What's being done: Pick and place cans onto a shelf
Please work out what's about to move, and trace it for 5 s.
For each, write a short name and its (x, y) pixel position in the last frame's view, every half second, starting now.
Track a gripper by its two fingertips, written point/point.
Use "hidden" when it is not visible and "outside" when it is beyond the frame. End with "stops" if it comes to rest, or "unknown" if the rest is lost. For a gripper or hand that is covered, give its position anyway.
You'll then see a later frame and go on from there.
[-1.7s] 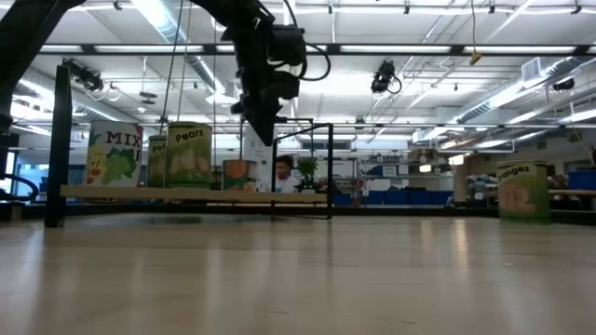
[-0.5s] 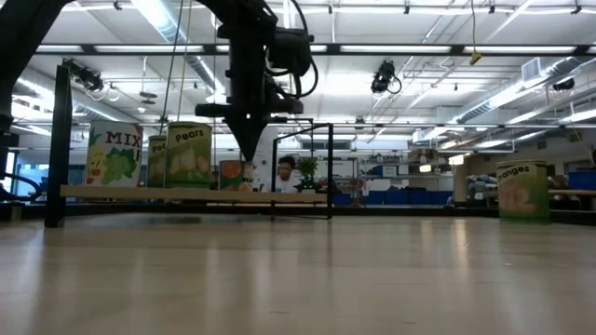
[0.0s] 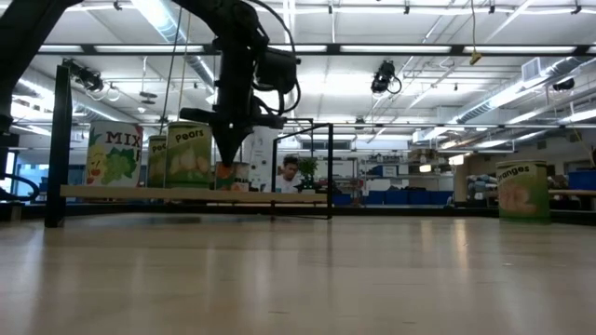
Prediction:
robot's left gripper: (227, 166)/(228, 166) (222, 158)/(222, 158) (267, 162)/(268, 162) (246, 165)/(247, 165) (236, 165)/(236, 166) (240, 156)/(240, 156) (233, 73)/(233, 73) outside outside outside outside

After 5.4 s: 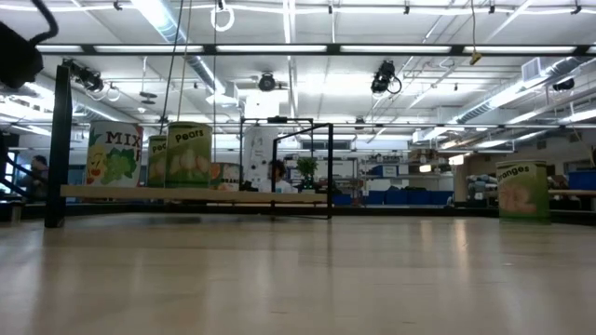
short pink can: hidden hidden hidden hidden hidden (262, 51) (247, 121) (238, 157) (250, 163) (245, 173) (242, 174)
robot's left gripper: outside outside outside outside outside (244, 60)/(260, 45) (233, 123)/(249, 117) (225, 155)/(239, 155) (238, 159)/(254, 158) (233, 168)/(250, 168) (230, 168)/(250, 167)
robot's right gripper: outside outside outside outside outside (382, 10)/(382, 11) (373, 22)/(374, 23) (368, 29)/(368, 29) stops

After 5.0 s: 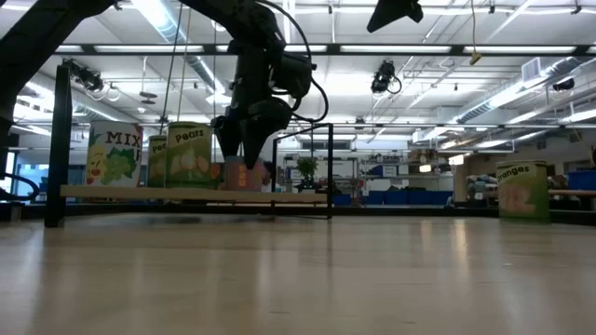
green oranges can: (523, 192) (523, 192) (523, 192) (523, 192) (524, 191) (521, 189) (494, 189) (478, 191) (476, 191) (477, 191) (457, 165)
robot's left gripper: (230, 168)/(250, 167) (229, 162)/(248, 162) (270, 74)/(287, 56) outside outside (202, 4)/outside outside outside outside outside outside
robot's right gripper: (368, 29)/(369, 30) (368, 29)/(369, 30) (404, 61)/(408, 65) (463, 113)/(474, 121) (482, 160)/(510, 154) (504, 179)/(540, 171) (468, 157)/(505, 154) (450, 153)/(490, 152) (448, 159)/(489, 158) (448, 173)/(490, 173) (452, 171)/(487, 172)

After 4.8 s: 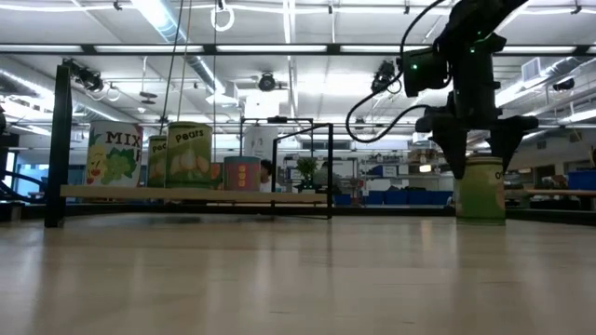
green oranges can: (480, 191) (423, 128) (379, 138) (335, 149) (291, 160) (292, 165) (292, 165) (292, 165) (282, 165) stops
robot's left gripper: outside outside outside outside outside outside outside outside outside outside (270, 82)/(275, 73)
robot's right gripper: (457, 180)/(497, 179) (408, 116)/(443, 124) (305, 69)/(336, 85) (279, 131)/(312, 137) (275, 144)/(311, 151) (272, 133)/(309, 143) (300, 89)/(321, 96) (310, 144)/(320, 145) (281, 131)/(285, 132) (355, 27)/(356, 28) (395, 27)/(397, 28)

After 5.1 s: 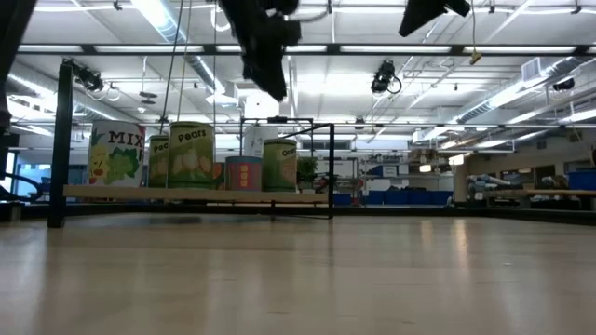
green oranges can: (279, 166) (279, 166) (272, 167) (270, 168) (270, 168) (273, 168) (268, 169) stops
robot's left gripper: (280, 97)/(284, 93) (282, 139)/(283, 139) (274, 146)/(274, 146) (273, 141)/(273, 141) (272, 139)/(272, 139) (269, 148)/(269, 148) (267, 143)/(267, 143) (270, 149)/(270, 149) (270, 152)/(270, 152) (272, 144)/(272, 144) (285, 56)/(285, 56)
robot's right gripper: (400, 34)/(402, 35) (400, 40)/(402, 42) (394, 35)/(395, 36) (389, 31)/(391, 32) (387, 27)/(388, 29) (386, 25)/(387, 27) (384, 23)/(386, 25) (385, 22)/(387, 24) (386, 19)/(387, 21) (387, 19)/(388, 21) outside/(396, 12)

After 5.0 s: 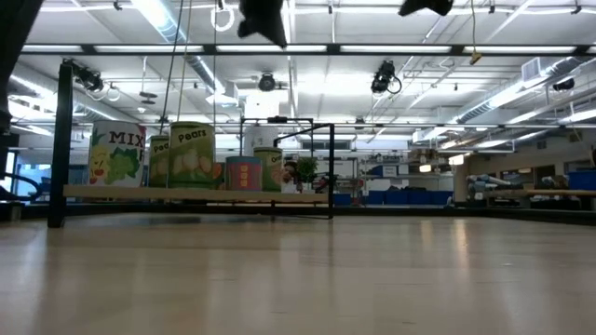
robot's left gripper: (284, 50)/(285, 50) outside outside outside outside outside outside outside outside outside outside
robot's right gripper: outside/(399, 13) outside/(570, 31) outside outside outside outside outside outside outside outside outside

